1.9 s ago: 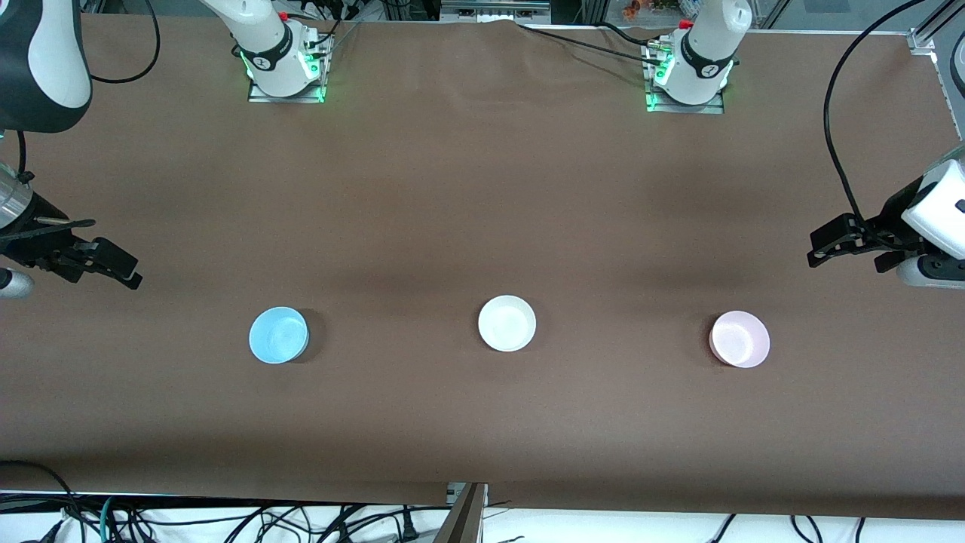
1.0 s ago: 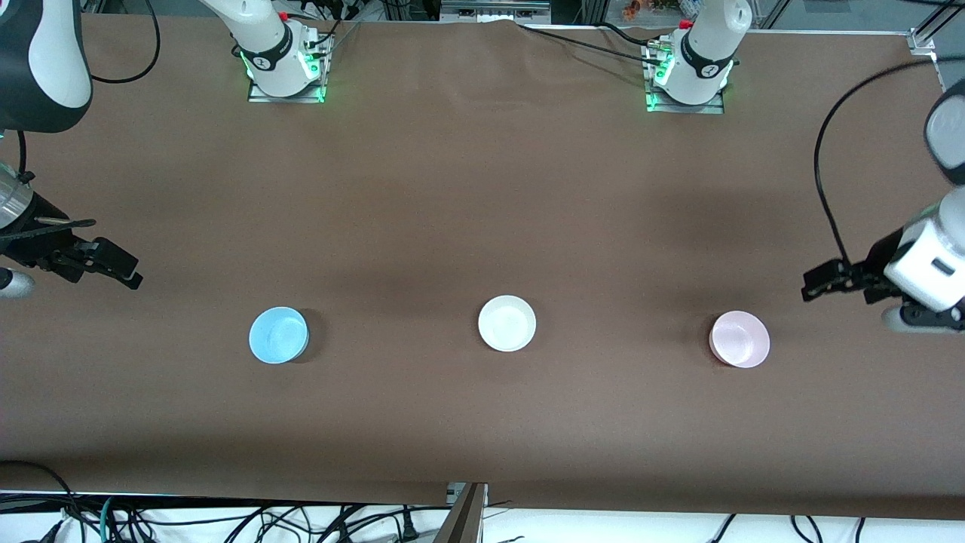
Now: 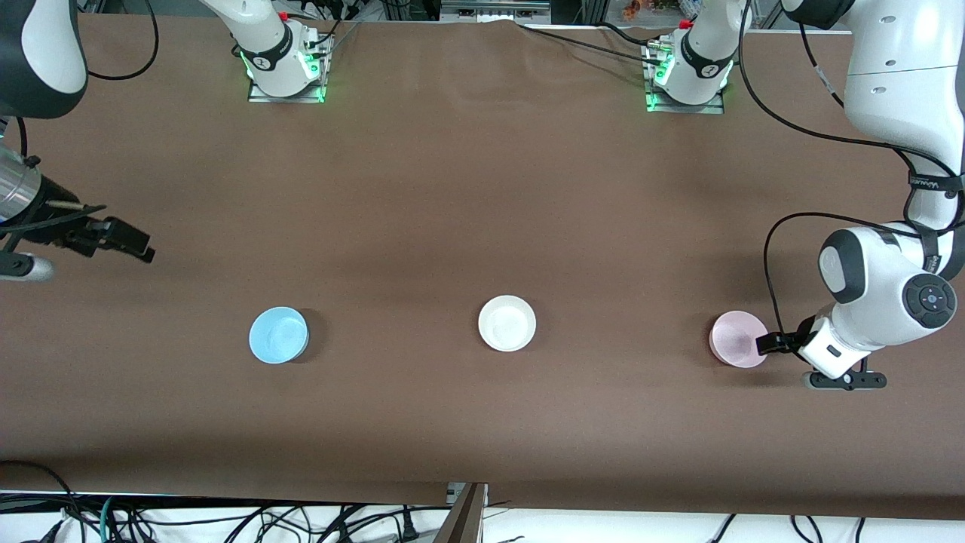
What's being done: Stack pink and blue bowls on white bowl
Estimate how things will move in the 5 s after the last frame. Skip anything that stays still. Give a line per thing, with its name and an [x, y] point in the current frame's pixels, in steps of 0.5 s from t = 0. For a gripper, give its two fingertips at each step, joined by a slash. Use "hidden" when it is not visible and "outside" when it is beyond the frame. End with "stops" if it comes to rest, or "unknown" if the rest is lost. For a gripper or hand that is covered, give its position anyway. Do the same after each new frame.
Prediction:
robot's left gripper: [761, 351]/[803, 351] [754, 351]/[795, 350] [754, 349]/[785, 348] [752, 344]/[779, 343] [759, 336]/[776, 336] [756, 332]/[768, 332] [756, 332]/[762, 332] stops
robot's right gripper: [95, 253]/[149, 258] [117, 218]/[171, 220] [114, 215]/[168, 218] [109, 221]/[164, 223] stops

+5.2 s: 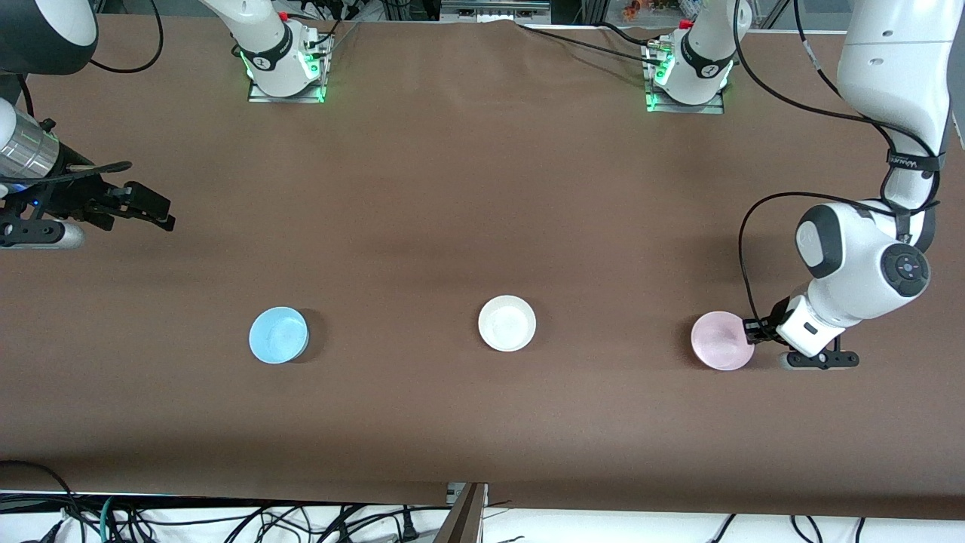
pink bowl: [722, 341] [659, 332] [581, 328] [530, 327] [514, 326] [508, 323] stops
robot's left gripper: [749, 340]/[750, 340] [698, 331]/[699, 331] [603, 318]/[604, 318] [548, 313]/[549, 313] [531, 317]/[532, 316] [530, 314]/[531, 313] [529, 305]/[530, 305] stops
robot's right gripper: [114, 225]/[169, 226] [114, 225]/[169, 226] [114, 225]/[169, 226] [114, 225]/[169, 226] [114, 225]/[169, 226] [113, 226]/[169, 226] [105, 235]/[161, 236] [118, 249]/[171, 251] [146, 283]/[197, 283] [207, 327]/[249, 325] [238, 333]/[264, 333]

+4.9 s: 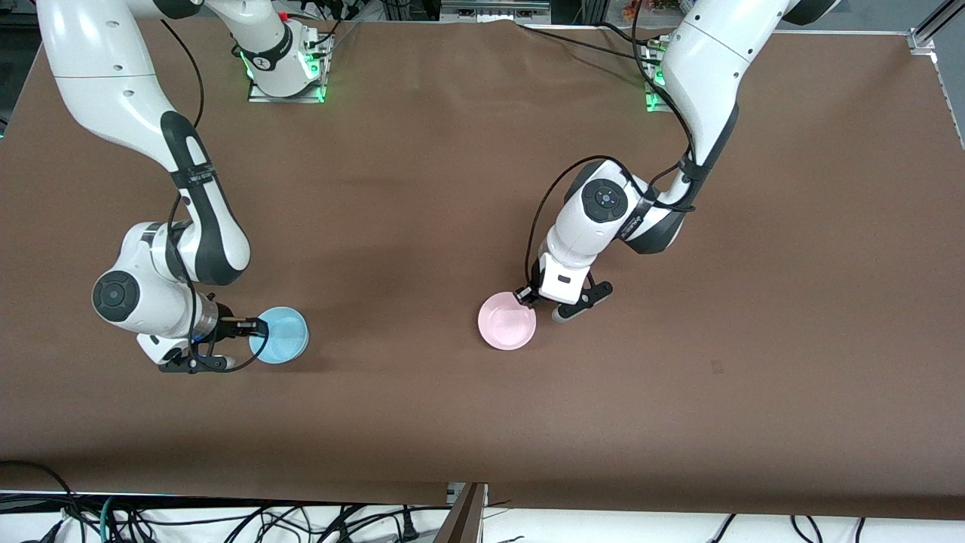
blue bowl: [279, 335] [278, 335] [273, 335] [280, 335] [321, 333] [410, 339] [483, 329] [505, 320] stops
robot's left gripper: [527, 305]/[527, 305] [526, 307]/[527, 306] [526, 309]/[527, 309] [531, 316]/[531, 316] [580, 300]/[580, 300] [695, 296]/[695, 296] [795, 294]/[796, 294] [784, 294]/[785, 294] stops
robot's right gripper: [233, 333]/[263, 333] [248, 334]/[261, 334] [253, 337]/[254, 337] [233, 330]/[234, 330] [269, 321]/[270, 322] [405, 333]/[406, 333] [487, 317]/[487, 317] [483, 300]/[484, 301] stops

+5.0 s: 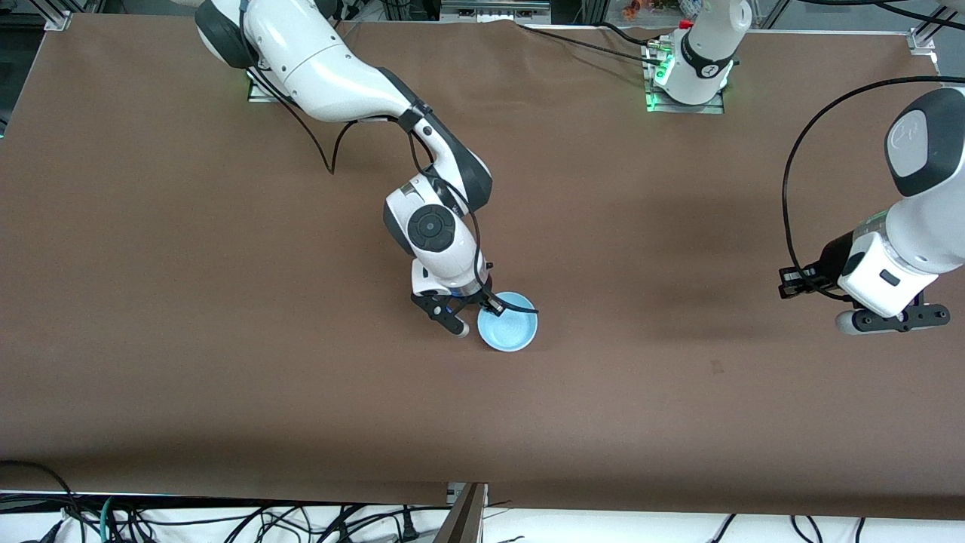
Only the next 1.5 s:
robot's left gripper: [782, 292]/[783, 292] [782, 292]/[784, 292] [774, 292]/[792, 291] [766, 294]/[814, 295]
robot's right gripper: [488, 306]/[488, 307] [483, 304]/[491, 310] [435, 310]/[468, 334] [246, 284]/[294, 302]

